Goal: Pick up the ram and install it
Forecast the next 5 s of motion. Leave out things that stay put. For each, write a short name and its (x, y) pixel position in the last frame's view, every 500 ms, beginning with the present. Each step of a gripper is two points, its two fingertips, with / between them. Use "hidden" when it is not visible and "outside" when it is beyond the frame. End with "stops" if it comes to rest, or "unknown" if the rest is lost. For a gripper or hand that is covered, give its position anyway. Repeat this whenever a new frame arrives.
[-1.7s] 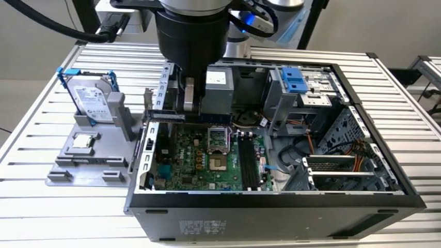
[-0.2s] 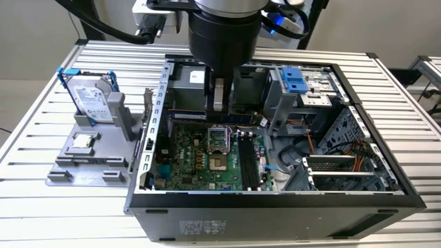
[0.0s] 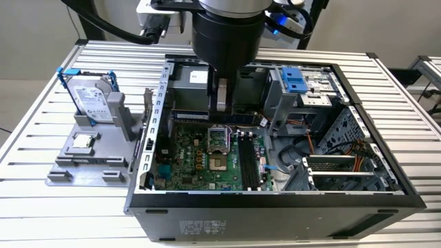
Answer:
RAM stick: (213, 117) (219, 118) (225, 118) (232, 118) (236, 118) (241, 118) (246, 118) (251, 118) (255, 118) (260, 118) (266, 118)
gripper: (215, 117)/(215, 117) (221, 118)/(221, 118) (227, 118)/(227, 118) (233, 118)/(233, 118) (239, 118)/(239, 118) (244, 118)/(244, 118) (248, 118)/(248, 118) (252, 118)/(252, 118) (256, 118)/(256, 118) (260, 118)/(260, 118) (266, 118)/(266, 118)

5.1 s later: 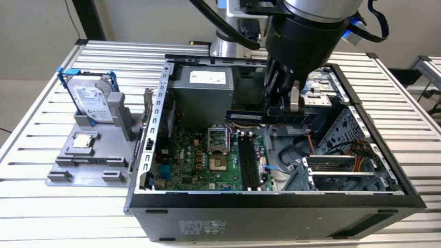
RAM stick: (267, 118) (271, 117) (275, 116) (276, 113) (275, 109) (273, 105) (272, 100) (271, 96) stops
gripper: (267, 118)/(267, 118) (271, 117)/(271, 117) (275, 116)/(275, 116) (276, 113)/(276, 113) (275, 109)/(275, 109) (274, 105)/(274, 105) (273, 100)/(273, 100) (272, 96)/(272, 96) stops

